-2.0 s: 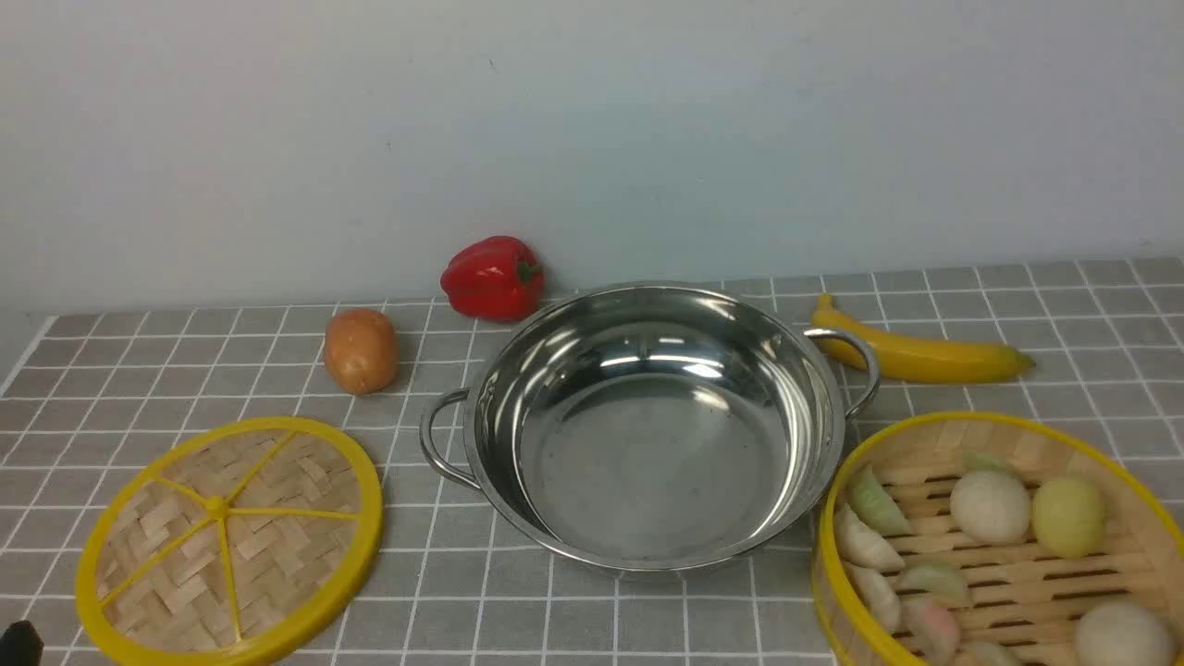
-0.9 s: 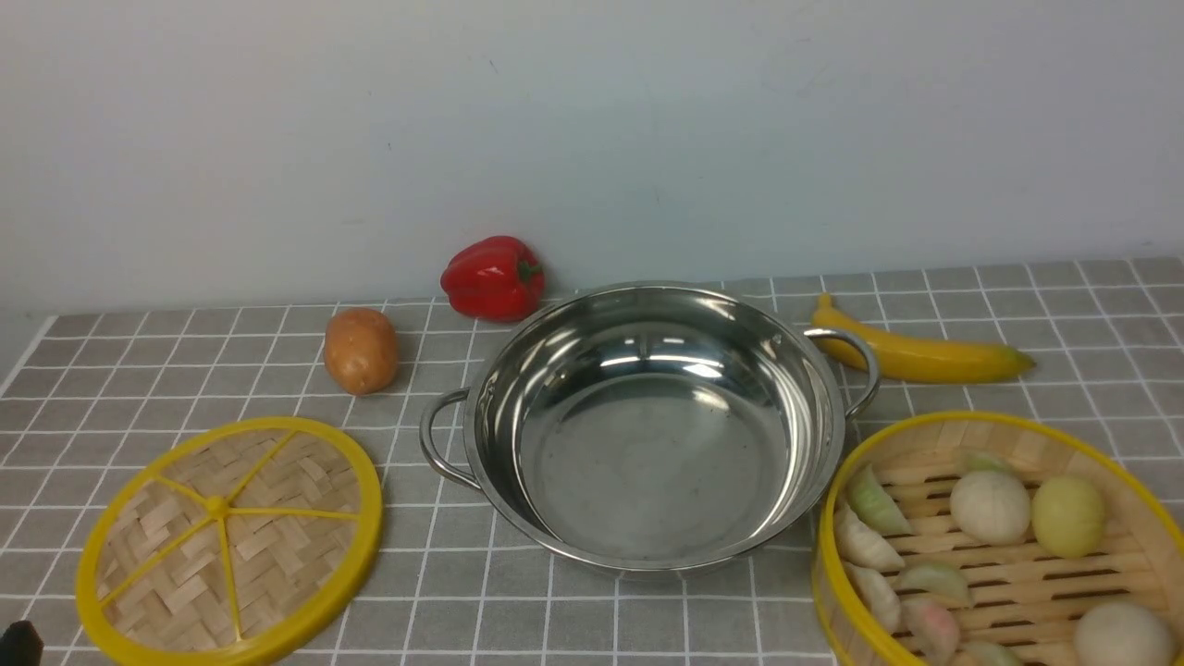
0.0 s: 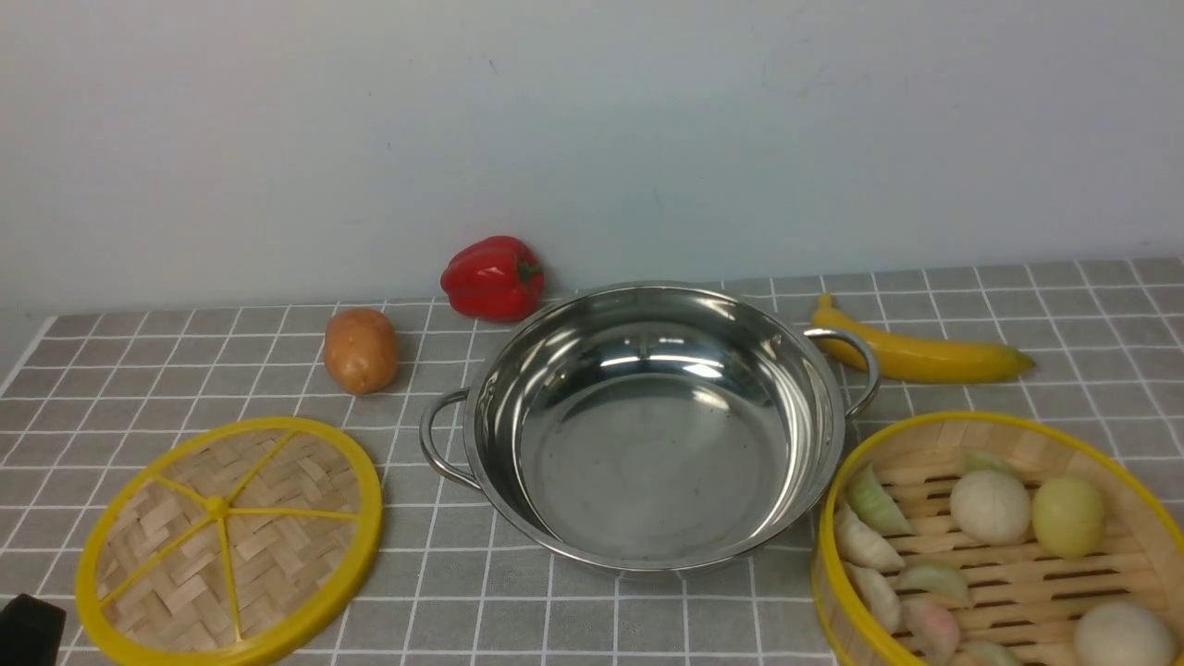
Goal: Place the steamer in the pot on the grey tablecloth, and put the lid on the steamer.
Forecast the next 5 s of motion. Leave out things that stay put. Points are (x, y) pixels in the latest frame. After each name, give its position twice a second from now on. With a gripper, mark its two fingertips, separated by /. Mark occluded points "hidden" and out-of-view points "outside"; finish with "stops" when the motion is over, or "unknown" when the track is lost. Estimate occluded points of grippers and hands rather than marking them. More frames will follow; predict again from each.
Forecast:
yellow-rimmed bamboo steamer with dumplings: (1005, 570) (1005, 570) (1005, 570) (1005, 570) (1005, 570) (1006, 572) (1016, 585) (1062, 638) (1054, 551) (868, 383) (772, 403)
robot's left gripper: (16, 640)/(42, 617) outside outside (84, 529)/(135, 528) (149, 534)/(195, 535) stops
robot's right gripper: outside outside outside outside outside (1163, 553)/outside (1176, 571)/outside outside outside (1035, 336)/(1051, 337) (791, 315)/(804, 315)

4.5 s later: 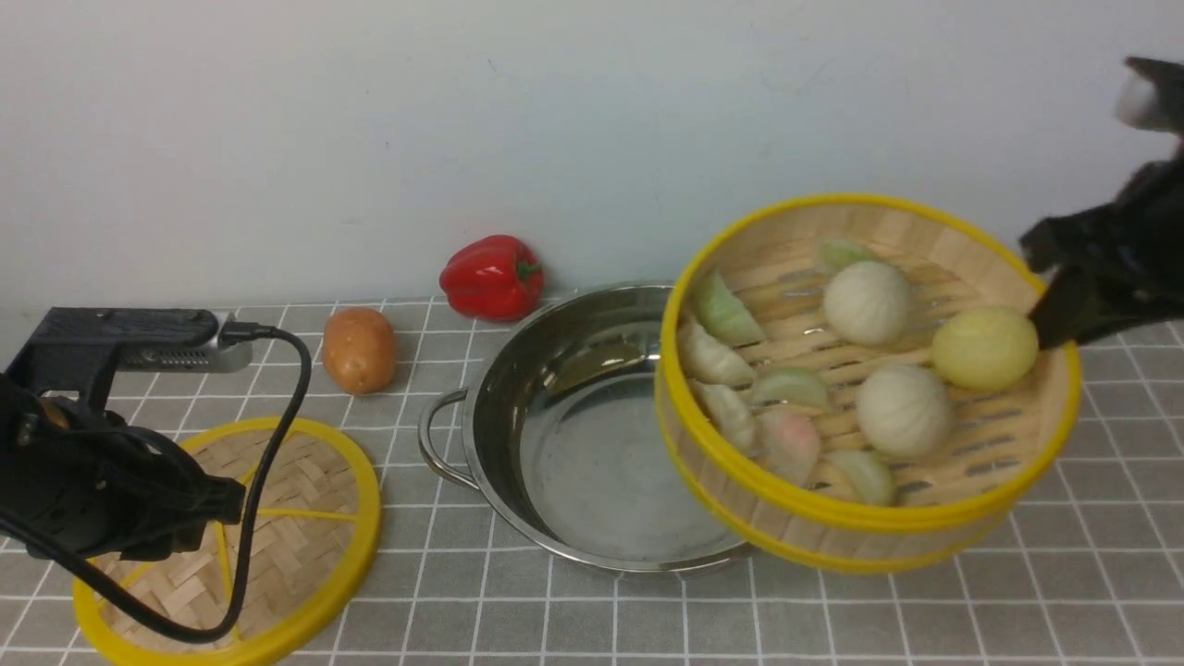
yellow-rimmed bamboo steamer with dumplings: (868, 383) (772, 403) (676, 423) (657, 427) stops
woven bamboo lid with yellow spokes: (229, 542) (229, 542) (229, 542) (229, 542) (229, 542) (229, 542) (229, 542) (231, 541) (298, 468) (382, 378) (490, 323)
robot's left gripper: (151, 532)/(197, 533) (151, 532)/(197, 533) (152, 527)/(198, 528) (153, 522)/(198, 523) (163, 466)/(207, 467) (192, 471)/(233, 473) (192, 493)/(232, 494) (212, 508)/(250, 508) (226, 511)/(248, 511) (131, 394)/(154, 397) (479, 270)/(499, 275)
robot's right gripper: (1035, 336)/(1051, 337) (791, 315)/(804, 315) (780, 372)/(793, 371) (768, 377)/(787, 376) (729, 296)/(780, 295) outside outside outside outside outside outside

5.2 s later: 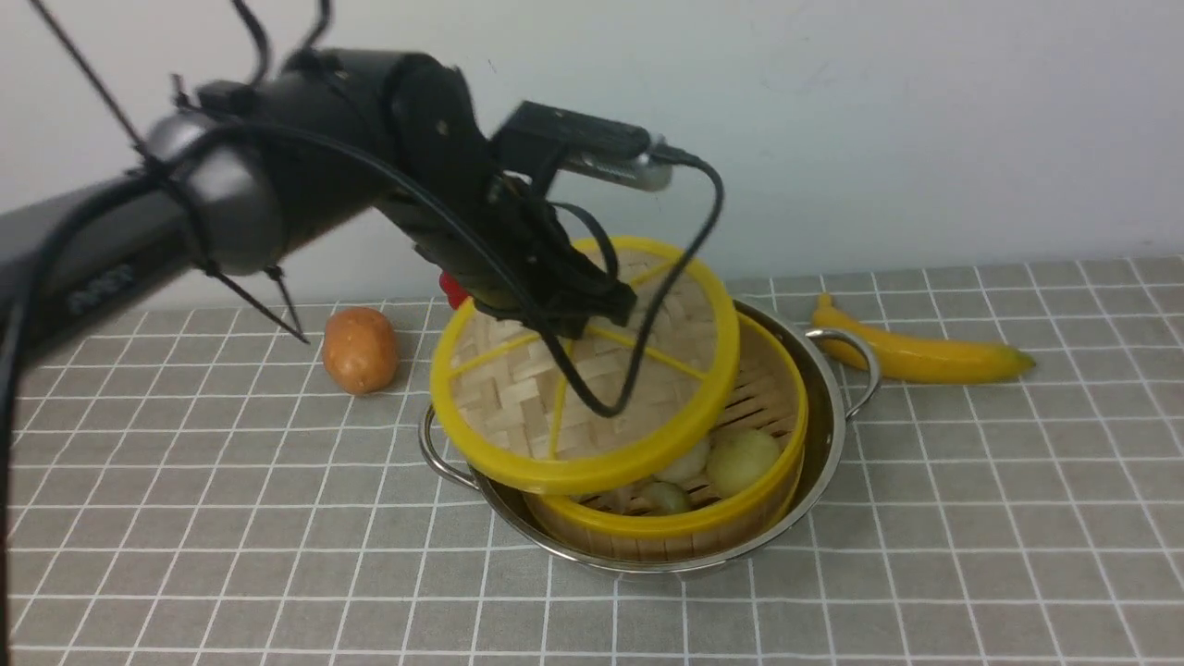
woven bamboo lid with yellow spokes: (585, 364) (630, 392) (651, 404) (663, 403) (663, 403) (658, 402) (659, 401) stops
robot's left gripper: (564, 319)/(582, 325) (623, 354)/(640, 361) (638, 361)/(655, 368) (663, 362)/(679, 372) (657, 355)/(674, 365) (642, 356)/(658, 365) (646, 357)/(663, 367) (647, 356)/(664, 366) (650, 359)/(667, 369) (655, 361)/(672, 370) (663, 361)/(679, 370)

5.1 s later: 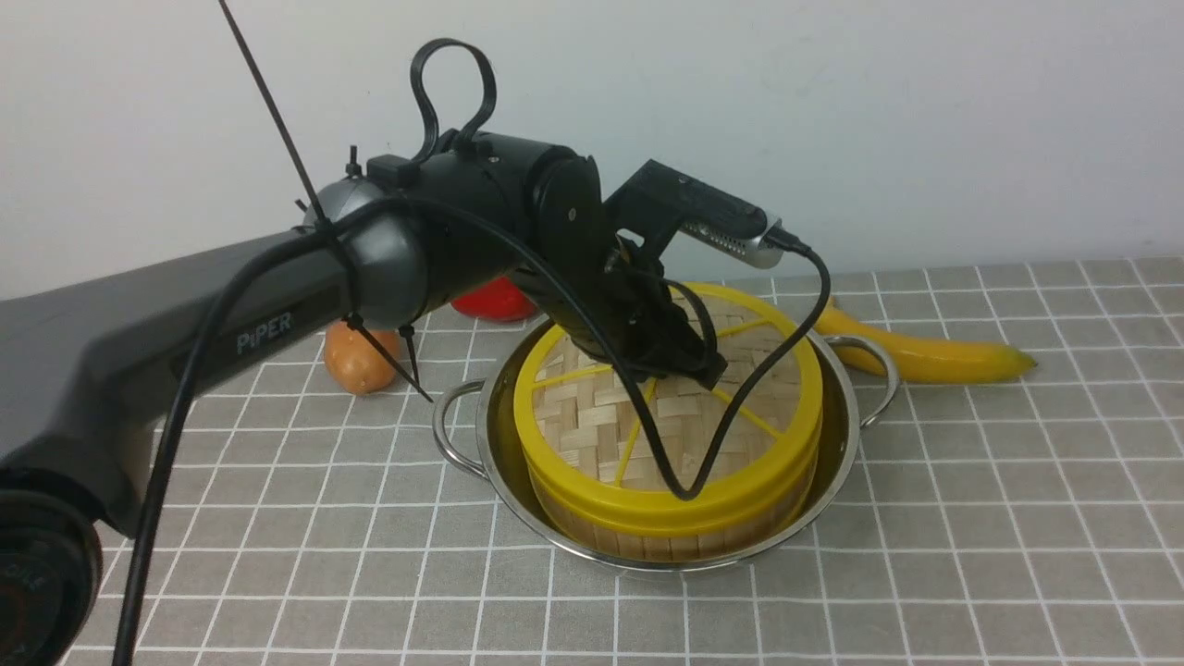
robot's left gripper: (663, 361)/(679, 370) (663, 360)/(679, 369) (662, 362)/(678, 371) (661, 362)/(678, 372) (658, 357)/(675, 367) (661, 360)/(677, 371) (661, 361)/(677, 371) (605, 258)/(666, 302) (287, 132)/(288, 132) (183, 440)/(183, 440) (131, 453)/(136, 455)

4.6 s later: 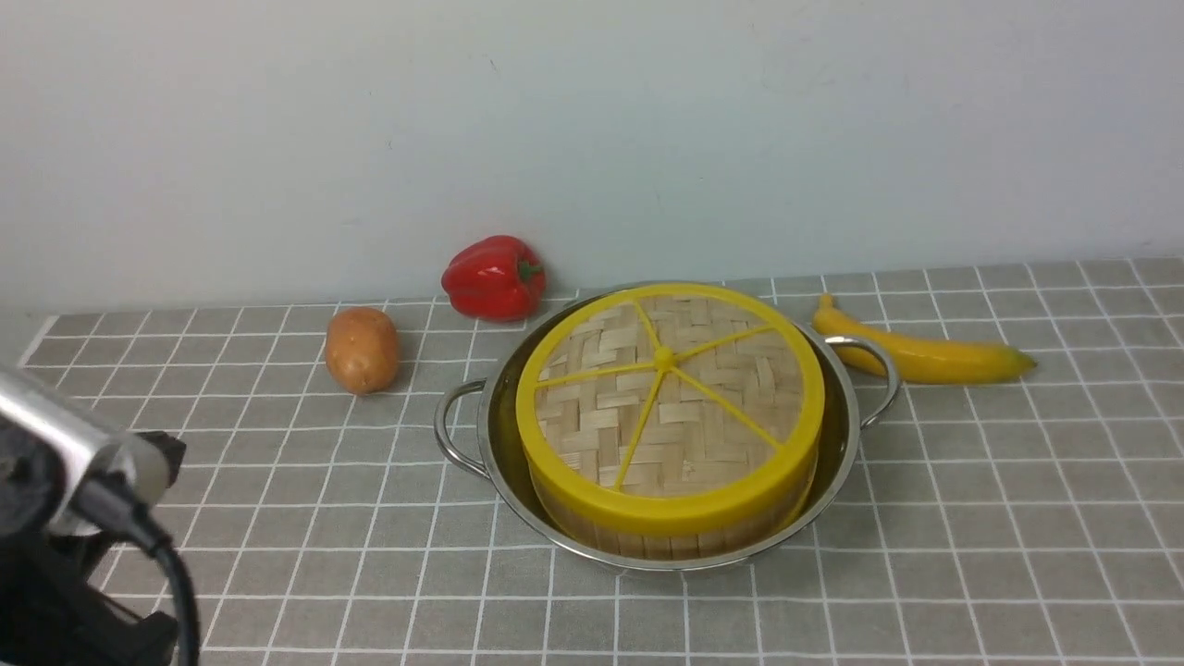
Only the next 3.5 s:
robot's left gripper: (164, 460)/(165, 460) (129, 452)/(136, 456) outside outside outside stops

